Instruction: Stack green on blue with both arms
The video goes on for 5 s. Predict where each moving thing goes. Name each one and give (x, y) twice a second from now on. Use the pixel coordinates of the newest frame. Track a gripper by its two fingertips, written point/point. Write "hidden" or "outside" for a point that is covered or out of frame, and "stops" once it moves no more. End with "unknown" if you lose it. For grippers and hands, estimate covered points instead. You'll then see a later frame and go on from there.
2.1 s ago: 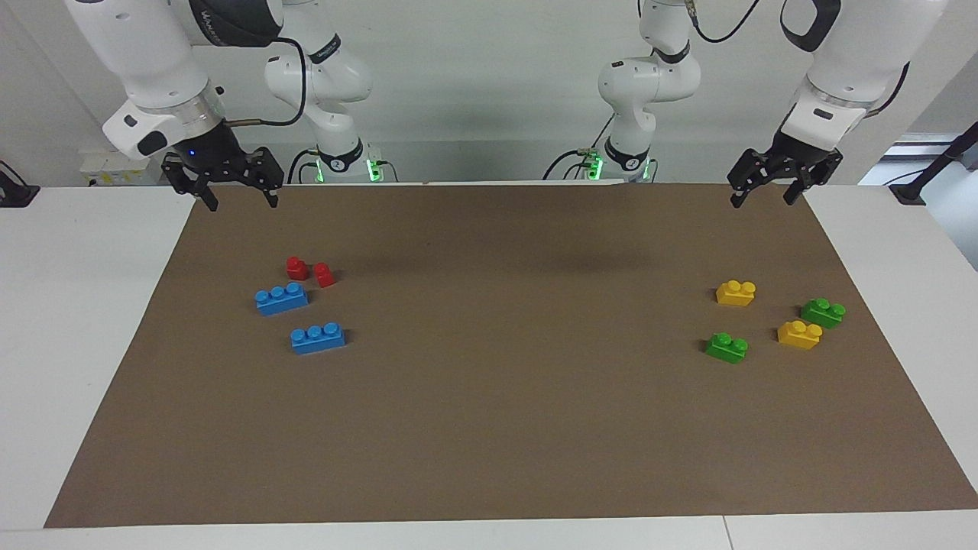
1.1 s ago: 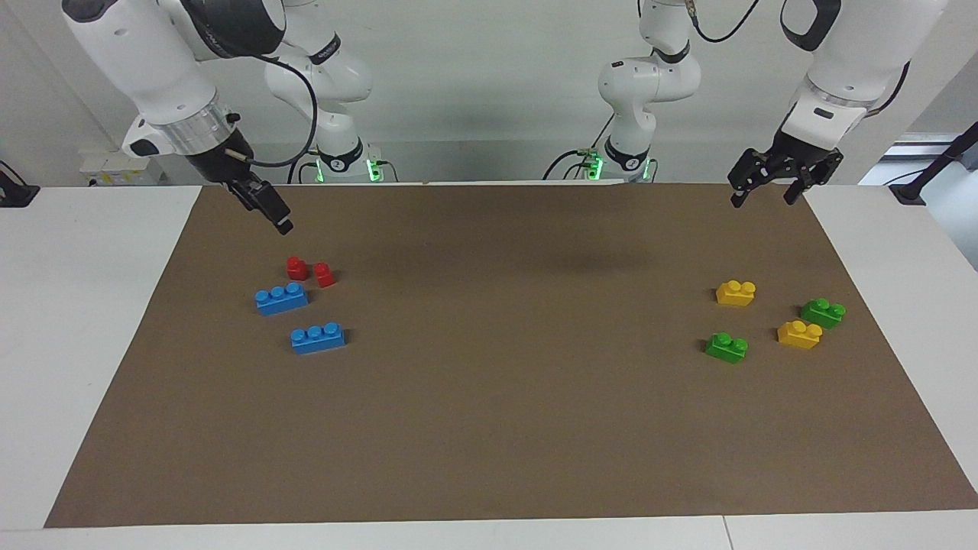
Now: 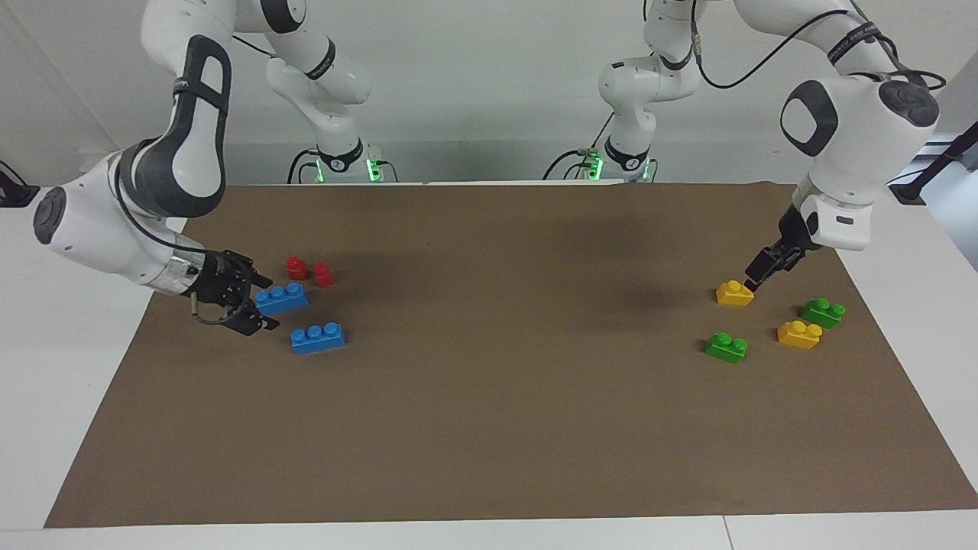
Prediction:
long blue brick: (318, 338) (318, 338) (318, 338) (318, 338) (318, 338) (319, 336) (317, 332) (377, 318) (495, 296) (540, 287) (530, 301)
green brick: (726, 347) (726, 347) (726, 347) (726, 347) (726, 347) (726, 354) (727, 346) (716, 308) (697, 265) (675, 243) (620, 249)
robot's left gripper: (754, 287)/(786, 267) (759, 332)/(772, 301) (757, 361)/(759, 326) (749, 376)/(748, 340) (744, 375)/(743, 341) (742, 367)/(741, 354) (743, 363)/(743, 350) (735, 323)/(734, 309) (716, 277)/(713, 262) (701, 253)/(695, 238) (640, 258)/(632, 244)
robot's right gripper: (270, 287)/(276, 325) (276, 310)/(275, 349) (290, 313)/(290, 351) (295, 314)/(296, 351) (307, 326)/(309, 361) (308, 336)/(310, 354) (306, 339)/(308, 351) (342, 332)/(344, 345) (490, 296)/(491, 310) (526, 288)/(527, 301) (517, 300)/(517, 313)

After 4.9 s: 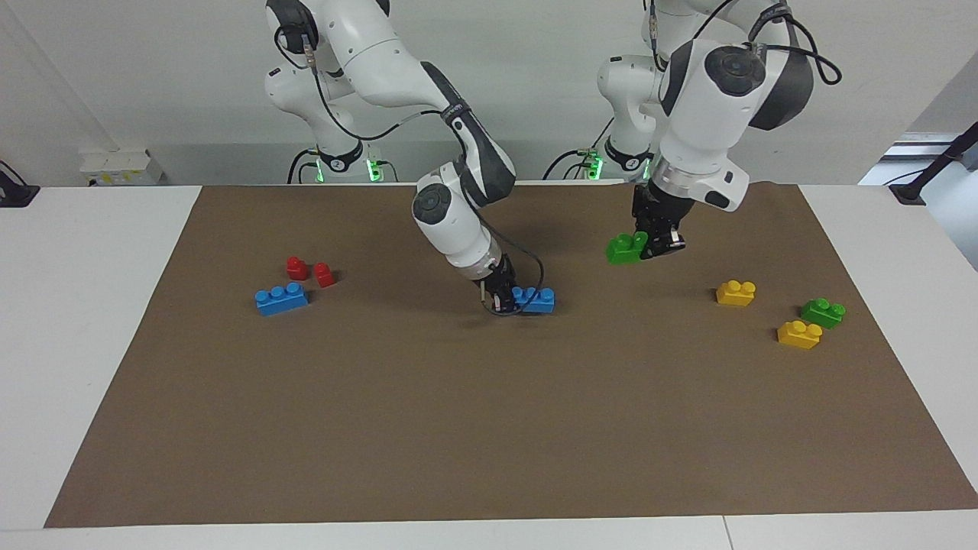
green brick: (628, 247) (578, 259) (548, 269) (531, 279) (530, 283) (533, 290) stops
robot's left gripper: (647, 257)/(640, 243) (592, 267)/(585, 255) (563, 278)/(557, 266) (546, 288)/(541, 277) (546, 290)/(541, 279) (550, 299)/(545, 288) (548, 303)/(544, 292) (556, 311)/(547, 285) (584, 310)/(574, 278) (649, 317)/(645, 283) (710, 319)/(728, 289)
robot's right gripper: (519, 299)/(519, 312) (511, 305)/(511, 317) (511, 305)/(511, 317) (511, 305)/(512, 317) (511, 306)/(511, 318) (511, 306)/(511, 318) (510, 305)/(511, 319) (501, 297)/(501, 330) (443, 308)/(445, 344) (327, 284)/(347, 310) (257, 212)/(302, 219)

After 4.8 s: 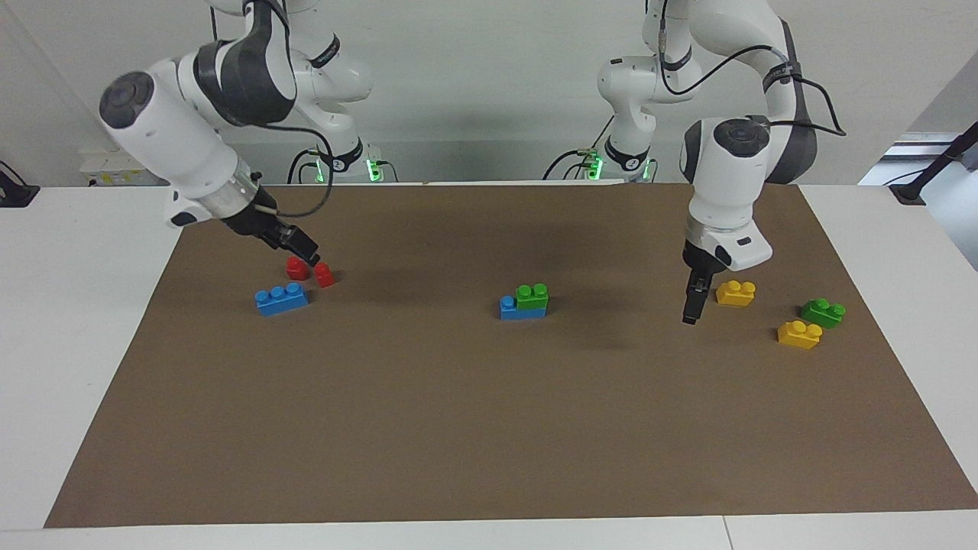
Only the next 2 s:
robot's left gripper: (692, 321)/(699, 288) (728, 305)/(761, 281) (752, 256)/(799, 245) (742, 228)/(793, 222) (743, 228)/(794, 223)
robot's right gripper: (280, 246)/(315, 261) (225, 197)/(278, 199) (217, 204)/(272, 206) stops

